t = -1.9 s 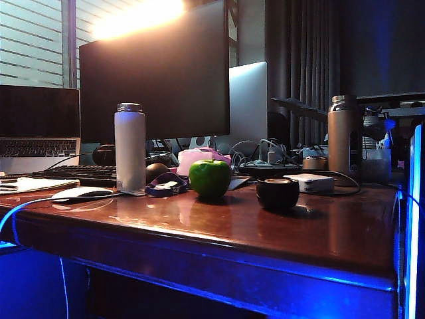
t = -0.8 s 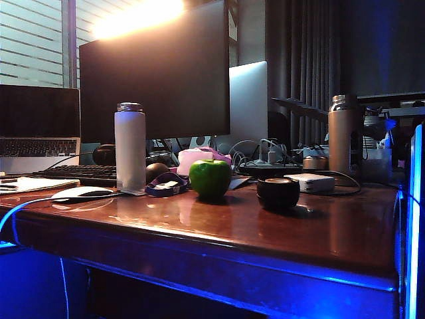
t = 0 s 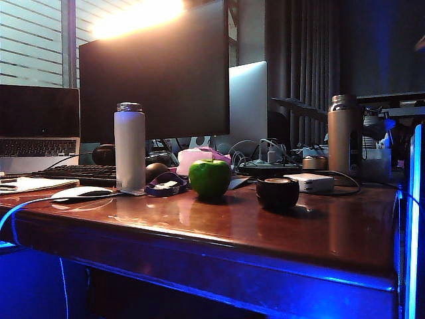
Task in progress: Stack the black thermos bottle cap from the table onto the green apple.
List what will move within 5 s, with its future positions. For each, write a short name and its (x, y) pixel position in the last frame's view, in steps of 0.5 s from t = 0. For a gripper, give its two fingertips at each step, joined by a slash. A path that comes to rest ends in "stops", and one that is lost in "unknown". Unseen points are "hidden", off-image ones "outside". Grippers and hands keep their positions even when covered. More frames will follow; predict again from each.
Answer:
black thermos cap: (278, 193) (278, 193) (278, 193) (278, 193) (278, 193) (278, 193) (278, 193) (280, 193) (280, 190) (261, 156) (239, 120)
robot's right gripper: outside (343, 86)/(343, 86) (319, 128)/(319, 128) (275, 154)/(309, 159) (266, 169)/(304, 164) (256, 189)/(293, 183) (255, 200)/(292, 192) (262, 205)/(290, 199) (262, 205)/(290, 198) (237, 113)/(264, 111) (219, 103)/(244, 103)

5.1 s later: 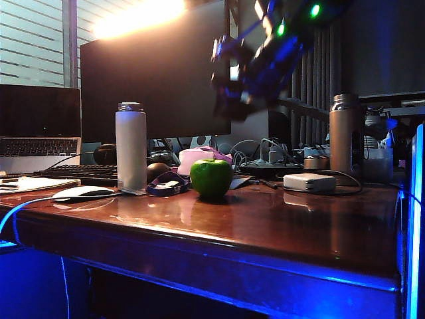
black thermos cap: (232, 109) (223, 123) (219, 125) (215, 139) (213, 143) (209, 143) (211, 148) (211, 148) (199, 149) (151, 173) (144, 181)
robot's right gripper: (216, 114)/(240, 114) (207, 124)/(230, 125) (203, 131)/(225, 131) (195, 153)/(217, 150) (198, 154)/(219, 149) (195, 152)/(215, 149) (196, 158)/(217, 155) (197, 160)/(218, 156) (192, 165)/(221, 160) (196, 162)/(224, 156) (186, 140)/(214, 137)

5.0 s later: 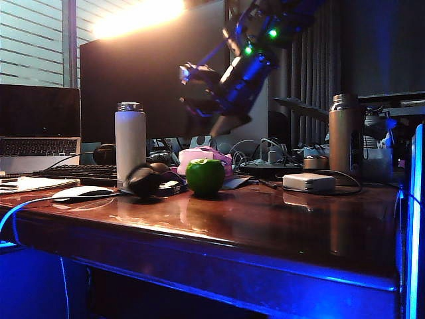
black thermos cap: (143, 181) (158, 185) (158, 185) (158, 185) (158, 185) (158, 185) (158, 185) (164, 185) (168, 185) (172, 184) (171, 184)
robot's right gripper: (185, 140)/(214, 137) (149, 137)/(178, 133) (146, 158)/(173, 149) (143, 168)/(170, 157) (138, 178)/(165, 165) (139, 183)/(166, 168) (138, 184)/(165, 169) (143, 184)/(161, 175) (143, 181)/(170, 166) (152, 174)/(179, 162) (154, 176)/(181, 165)

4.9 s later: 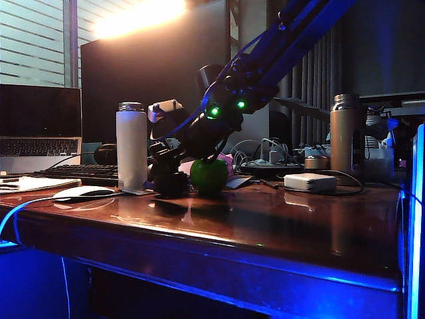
black thermos cap: (171, 184) (172, 184) (172, 184) (172, 184) (173, 184) (178, 184) (182, 183) stops
green apple: (209, 176) (210, 176) (214, 176) (214, 176) (214, 176) (224, 173) (243, 172) (246, 171) stops
robot's right gripper: (153, 175)/(180, 164) (155, 179)/(183, 167) (158, 180)/(185, 170) (155, 181)/(182, 172) (154, 183)/(181, 173) (163, 182)/(178, 175) (160, 191)/(185, 178) (162, 170)/(188, 157) (170, 167)/(195, 154) (166, 183)/(191, 172) (167, 182)/(193, 171)

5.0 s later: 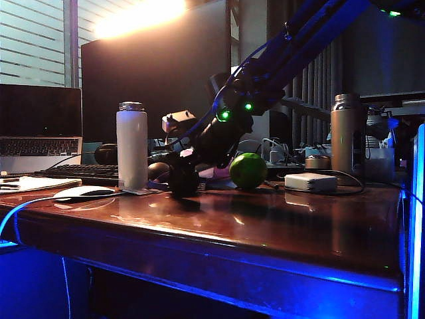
black thermos cap: (184, 183) (183, 183) (186, 183) (193, 127) (223, 117) (255, 130) (263, 150) (247, 149) (239, 136) (242, 119) (237, 129)
green apple: (248, 171) (248, 171) (248, 171) (248, 171) (248, 171) (248, 171) (250, 171) (241, 172) (236, 175) stops
robot's right gripper: (167, 182)/(193, 171) (171, 186)/(193, 177) (174, 185)/(195, 176) (181, 135)/(203, 128) (224, 117)/(247, 109) (247, 126)/(270, 121) (252, 151)/(275, 144) (241, 153)/(263, 148) (228, 139)/(250, 134) (230, 116)/(254, 112) (226, 127)/(248, 125)

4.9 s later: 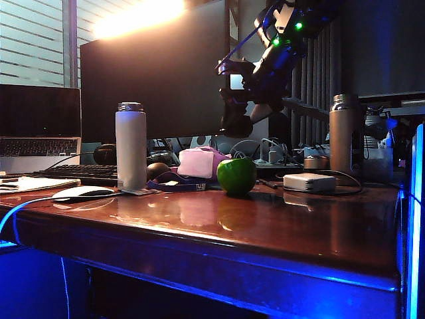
black thermos cap: (238, 128) (237, 133) (236, 142) (236, 148) stops
robot's right gripper: (226, 125)/(248, 123) (225, 132)/(247, 131) (226, 146)/(247, 143) (225, 148)/(246, 146) (224, 148)/(245, 146) (222, 152)/(249, 149) (224, 145)/(250, 141) (226, 123)/(252, 120) (249, 45)/(254, 45) outside outside

